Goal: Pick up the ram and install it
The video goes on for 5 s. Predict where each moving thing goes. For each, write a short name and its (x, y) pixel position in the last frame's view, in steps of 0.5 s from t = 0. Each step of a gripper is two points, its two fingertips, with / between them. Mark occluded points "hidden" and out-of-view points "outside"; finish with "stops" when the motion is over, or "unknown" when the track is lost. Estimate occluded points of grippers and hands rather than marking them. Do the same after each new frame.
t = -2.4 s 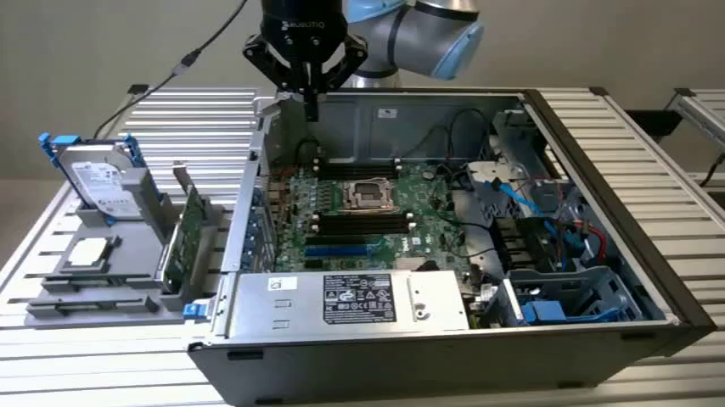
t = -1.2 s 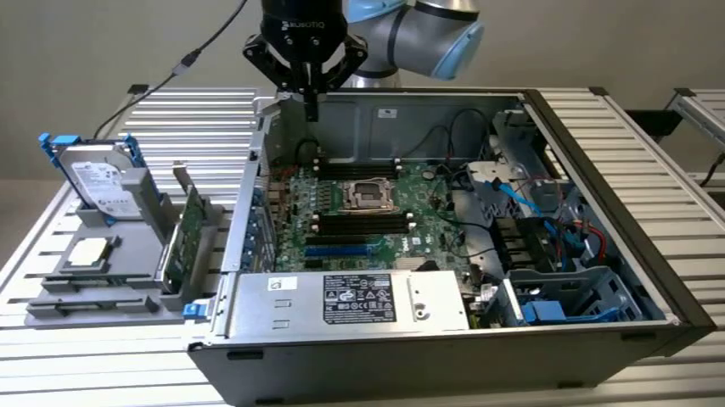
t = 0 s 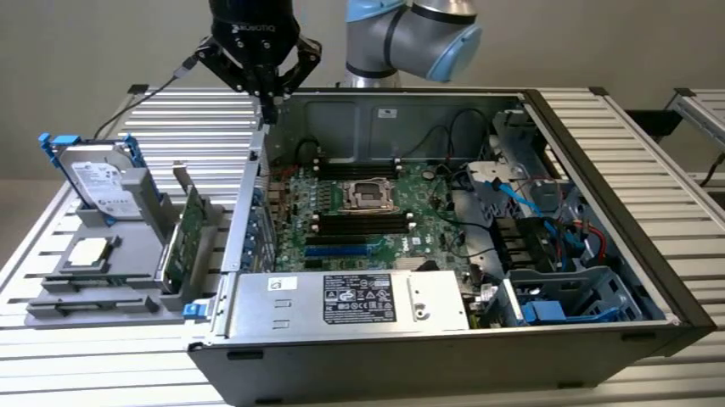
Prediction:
gripper: (273, 119)/(273, 119) (255, 122)/(254, 122) (236, 125)/(235, 125) (217, 128)/(216, 128) (198, 133)/(197, 133) (178, 140)/(178, 140) (161, 147)/(161, 147) (144, 154)/(144, 154) (128, 163)/(127, 163) (112, 172)/(111, 172) (96, 181)/(95, 181)

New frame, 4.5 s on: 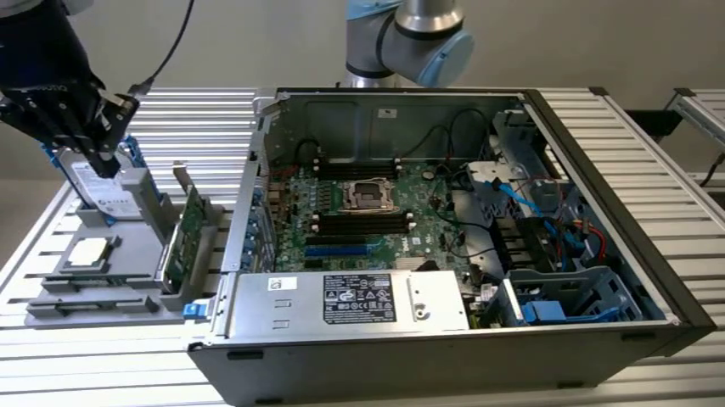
gripper: (112, 172)/(111, 172) (96, 181)/(95, 181) (80, 191)/(79, 191) (65, 199)/(65, 199) stops

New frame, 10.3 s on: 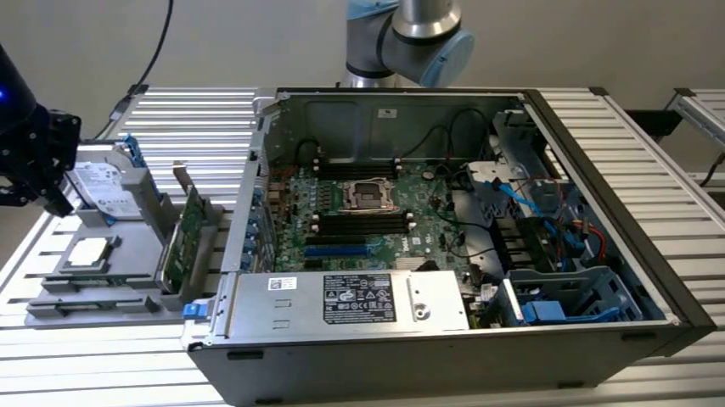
gripper: (61, 212)/(61, 212) (60, 213)/(60, 213) (59, 214)/(59, 214) (58, 216)/(58, 216) (57, 218)/(56, 218) (55, 220)/(54, 220) (56, 218)/(53, 223) (58, 216)/(50, 231) (58, 225)/(49, 240) (57, 235)/(49, 250) (59, 244)/(51, 259)

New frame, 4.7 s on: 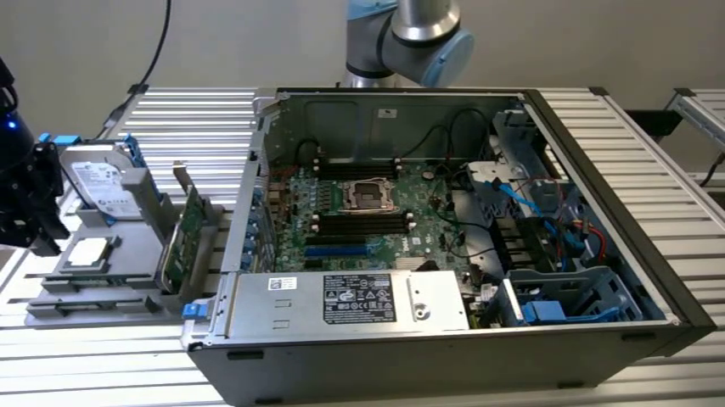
gripper: (58, 239)/(50, 254) (60, 247)/(52, 262) (64, 254)/(56, 269) (67, 260)/(60, 275) (71, 265)/(64, 280) (75, 270)/(67, 285) (78, 276)/(71, 291) (81, 281)/(74, 296) (86, 285)/(79, 300) (92, 289)/(85, 304) (96, 293)/(90, 307)

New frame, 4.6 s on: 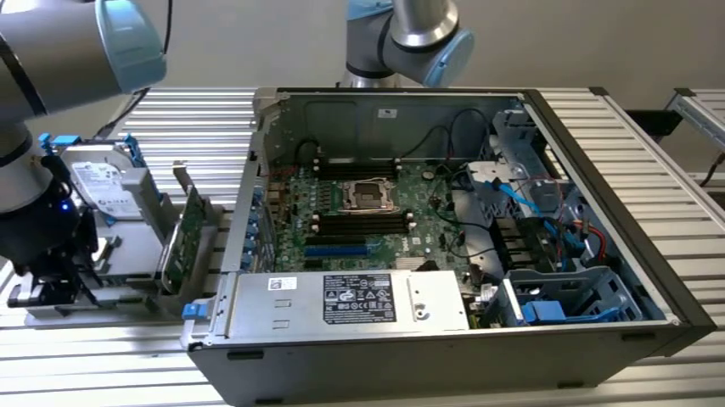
gripper: (93, 290)/(86, 304) (97, 293)/(91, 308) (102, 297)/(96, 311) (105, 300)/(99, 315) (107, 301)/(102, 316) (104, 301)/(99, 315) (105, 301)/(99, 315) (103, 306)/(101, 310) stops

